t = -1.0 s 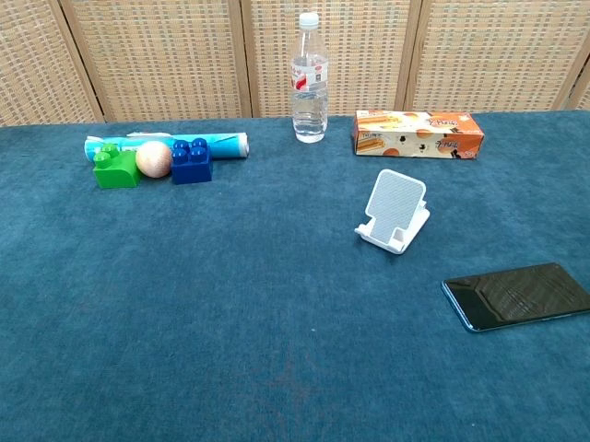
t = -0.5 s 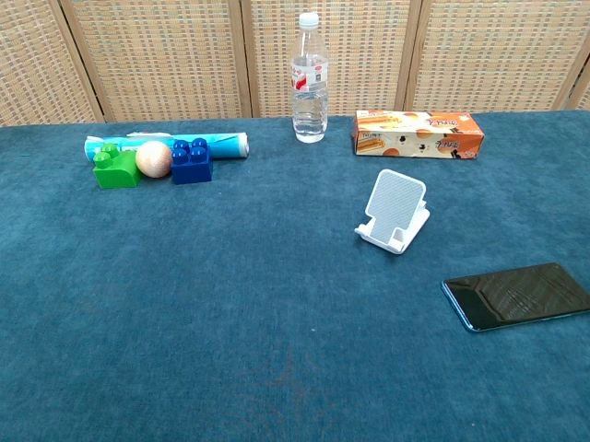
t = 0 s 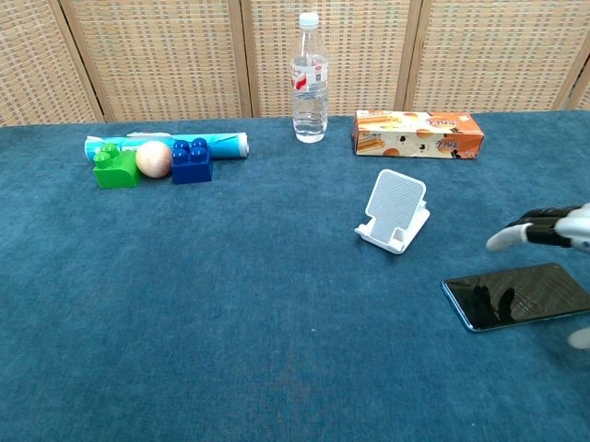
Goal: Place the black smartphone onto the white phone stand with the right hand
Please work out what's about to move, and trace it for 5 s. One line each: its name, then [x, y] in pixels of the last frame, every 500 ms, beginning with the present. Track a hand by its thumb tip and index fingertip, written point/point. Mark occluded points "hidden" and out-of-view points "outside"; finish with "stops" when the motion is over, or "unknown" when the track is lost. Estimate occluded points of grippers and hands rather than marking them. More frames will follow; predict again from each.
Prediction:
black smartphone: [517, 296] [517, 296] [517, 296] [519, 299] [517, 304] [513, 254] [452, 147] [380, 123] [394, 152] [411, 169] [409, 180]
silver five-fingered robot hand: [570, 341]/[488, 246] [532, 331]/[465, 251] [537, 333]/[475, 260] [539, 334]/[487, 270] [535, 339]/[484, 277] [536, 290]/[478, 226] [474, 171]/[412, 121] [415, 146]/[335, 125] [426, 175]/[345, 172] [439, 191]/[361, 191] [437, 202]/[360, 203]

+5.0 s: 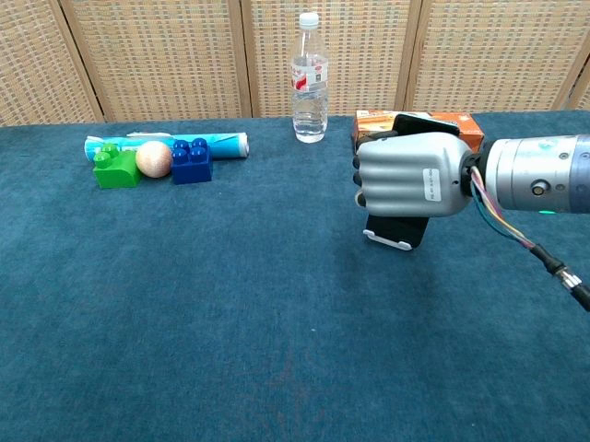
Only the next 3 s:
black smartphone: [409, 180] [405, 180] [407, 180] [401, 178] [396, 176] [400, 177] [402, 178]
silver five-fingered robot hand: [437, 202]/[360, 203] [433, 202]/[355, 202] [434, 203]/[357, 202] [441, 200]/[362, 194] [439, 199]/[349, 188] [440, 194]/[350, 177] [471, 149]/[382, 118]

